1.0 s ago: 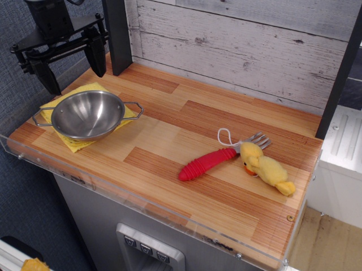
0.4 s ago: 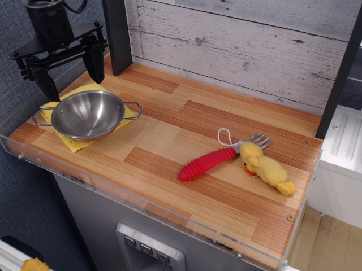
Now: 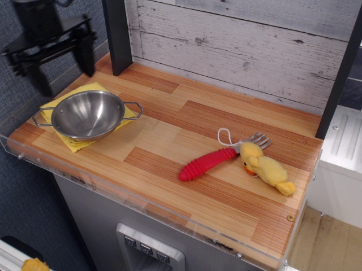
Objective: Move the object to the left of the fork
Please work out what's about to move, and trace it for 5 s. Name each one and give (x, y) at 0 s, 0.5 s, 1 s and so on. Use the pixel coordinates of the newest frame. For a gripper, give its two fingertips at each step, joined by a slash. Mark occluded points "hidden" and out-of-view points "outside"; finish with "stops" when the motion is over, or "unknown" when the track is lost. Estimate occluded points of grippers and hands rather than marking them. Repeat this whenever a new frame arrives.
yellow plush duck: (267, 168) (267, 168) (267, 168) (267, 168) (267, 168) (267, 168) (267, 168) (267, 168) (267, 168) (271, 168) (275, 167)
black robot gripper: (49, 97)/(91, 76) (82, 97)/(129, 88) (122, 117)/(172, 116) (155, 142)/(206, 146) (178, 138)/(225, 150) (194, 143)/(238, 157) (209, 160)/(255, 170) (222, 176)/(271, 177) (215, 171)/(261, 154) (232, 180)/(275, 159) (249, 189)/(289, 164)

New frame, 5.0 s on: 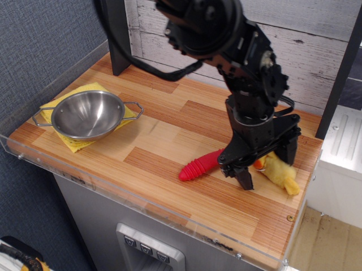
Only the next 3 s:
yellow plush duck: (275, 167) (270, 173) (251, 155) (221, 116) (196, 104) (187, 111) (182, 116)
black robot gripper: (249, 189)/(289, 164) (255, 186)/(279, 171) (238, 165)/(260, 152) (209, 126)/(230, 113) (186, 114)/(204, 102) (178, 121)/(195, 109) (173, 125)/(189, 114)

